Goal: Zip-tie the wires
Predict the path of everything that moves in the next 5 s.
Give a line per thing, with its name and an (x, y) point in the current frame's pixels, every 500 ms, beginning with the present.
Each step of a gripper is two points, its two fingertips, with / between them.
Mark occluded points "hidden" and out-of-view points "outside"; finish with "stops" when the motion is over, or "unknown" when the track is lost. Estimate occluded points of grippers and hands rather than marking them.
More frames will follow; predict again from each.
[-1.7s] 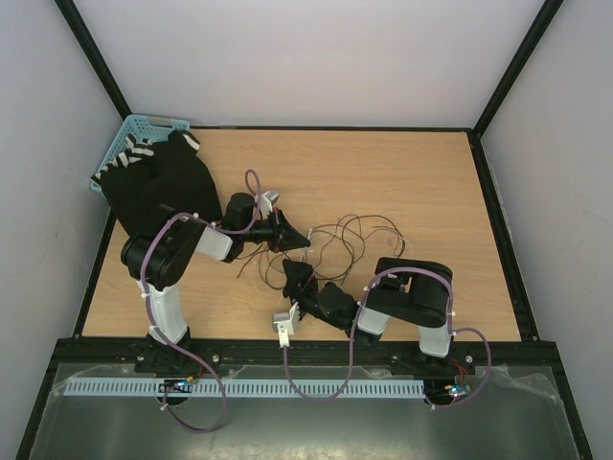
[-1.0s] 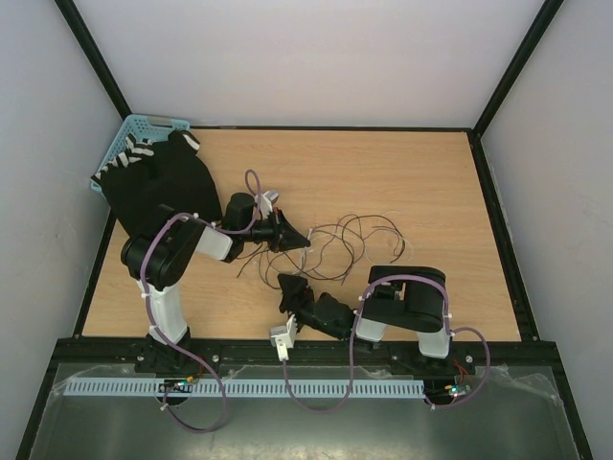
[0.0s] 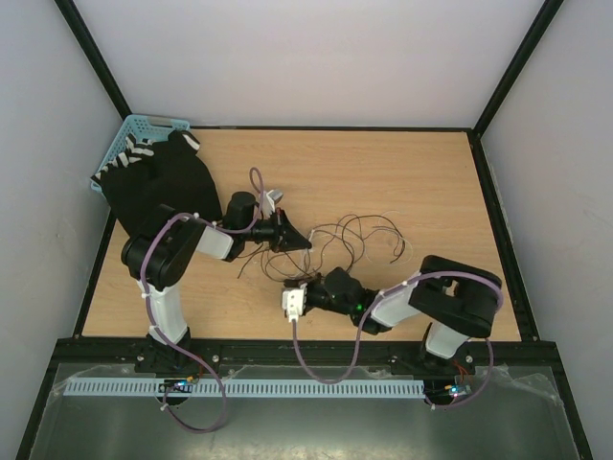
white zip tie: (307, 248) (305, 252) (303, 255) (303, 260) (304, 264) stops
robot's left gripper: (310, 245)/(311, 245) (311, 246)/(311, 246) (306, 256)/(306, 256) (304, 256)/(304, 256) (308, 260)/(308, 261) (298, 261)/(298, 262) stops
robot's right gripper: (284, 282)/(284, 282) (293, 280)/(293, 280) (300, 277)/(300, 277) (304, 279)/(304, 279) (303, 285)/(303, 285) stops

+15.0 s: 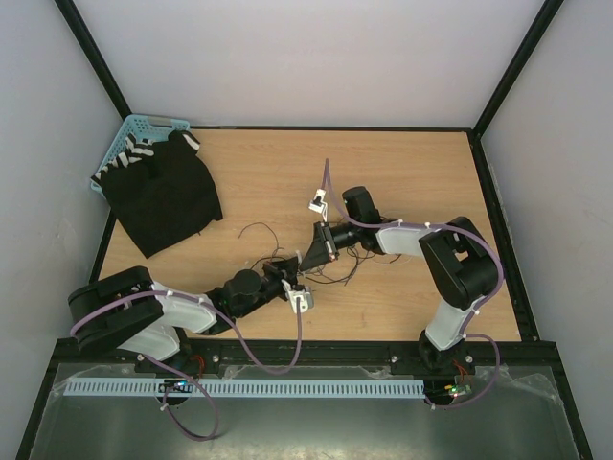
white zip tie: (300, 264) (302, 269) (304, 273) stops
robot's left gripper: (301, 260)/(301, 261) (300, 269)/(301, 269) (302, 273)/(302, 273) (301, 271)/(301, 271) (302, 268)/(302, 268) (300, 267)/(300, 267) (301, 267)/(301, 268) (301, 269)/(301, 270) stops
robot's right gripper: (300, 267)/(300, 267) (304, 273)/(304, 273) (307, 278)/(307, 278) (309, 284)/(309, 284) (306, 282)/(306, 282) (307, 283)/(307, 283) (306, 281)/(307, 281) (306, 280)/(306, 279) (305, 277)/(305, 277) stops

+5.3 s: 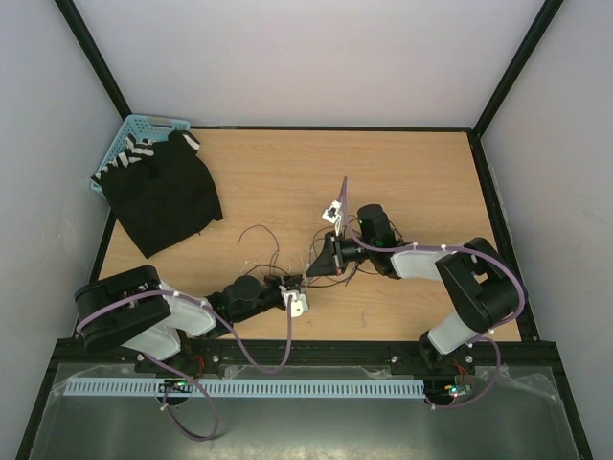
white zip tie: (306, 277) (307, 277) (309, 276) (309, 275) (309, 274) (309, 274) (307, 273) (300, 265) stops
robot's left gripper: (304, 277)/(304, 277) (303, 275)/(303, 275) (308, 273)/(308, 273) (309, 271)/(309, 271) (308, 268)/(308, 269) (306, 267)/(306, 268) (305, 265)/(305, 265) (299, 258)/(300, 259) stops
robot's right gripper: (306, 273)/(306, 273) (307, 273)/(307, 273) (311, 271)/(311, 271) (311, 268)/(311, 268) (313, 271)/(314, 269) (315, 275)/(315, 273) (318, 281)/(319, 280) (322, 266)/(328, 257) (323, 275)/(329, 260) (324, 275)/(332, 258) (314, 285)/(320, 265)

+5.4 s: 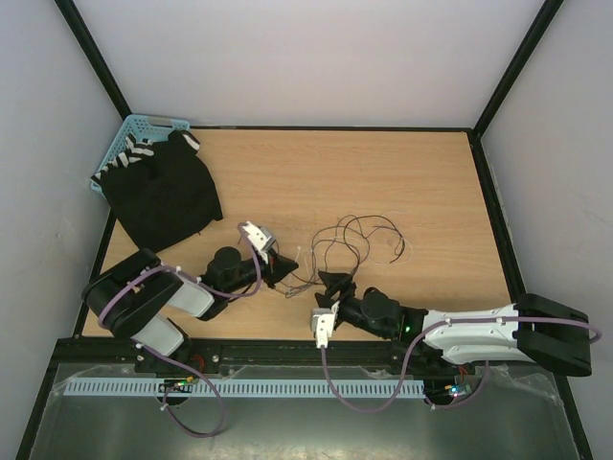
robot's right gripper: (315, 294)/(318, 274) (318, 310)/(315, 291) (309, 313)/(304, 295) (303, 313)/(299, 301) (298, 299)/(298, 297) (288, 292)/(288, 292) (281, 276)/(280, 274) (289, 293)/(288, 268) (294, 281)/(302, 250) (298, 274)/(312, 244) (300, 295)/(300, 270)

